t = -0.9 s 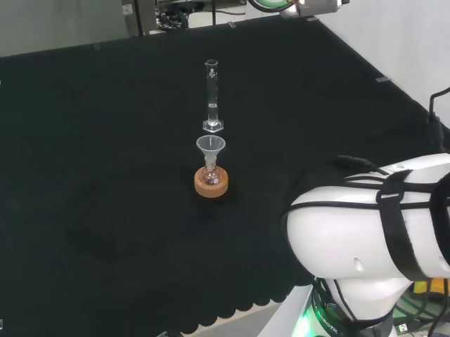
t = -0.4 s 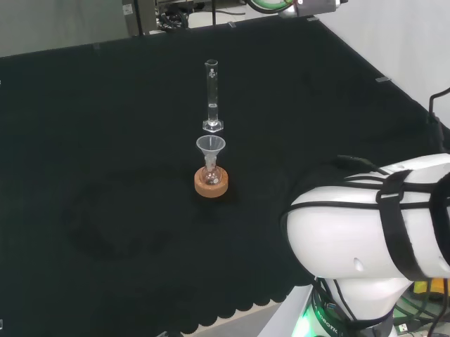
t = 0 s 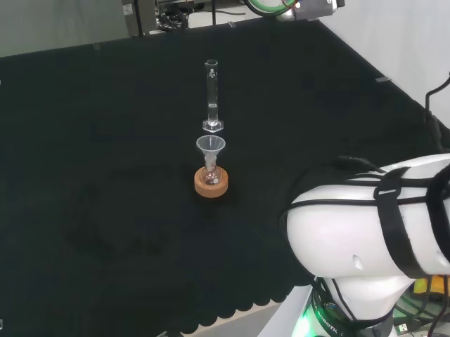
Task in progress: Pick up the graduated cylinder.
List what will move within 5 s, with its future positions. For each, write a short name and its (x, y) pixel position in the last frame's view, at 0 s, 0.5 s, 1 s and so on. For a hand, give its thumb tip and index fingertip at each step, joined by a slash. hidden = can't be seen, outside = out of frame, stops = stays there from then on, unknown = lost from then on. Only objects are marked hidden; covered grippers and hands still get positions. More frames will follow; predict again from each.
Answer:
white and black robot hand: outside outside (227, 10)/(238, 0) (229, 37)/(239, 15) (224, 40)/(236, 10) (226, 62)/(236, 31) (226, 83)/(233, 51) (224, 93)/(229, 61) (222, 97)/(222, 66) (210, 97)/(211, 65) (206, 97)/(207, 68)

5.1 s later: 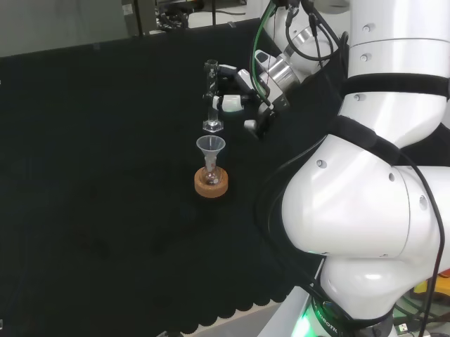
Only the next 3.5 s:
glass graduated cylinder: (212, 96) (212, 96) (212, 96) (212, 96) (212, 96) (212, 96) (215, 92) (219, 87)
white and black robot hand: (206, 98)/(206, 68) (204, 98)/(204, 70) (205, 98)/(202, 73) (206, 95)/(201, 74) (205, 93)/(201, 77) (203, 91)/(202, 81) (205, 87)/(205, 77) (207, 83)/(207, 72)

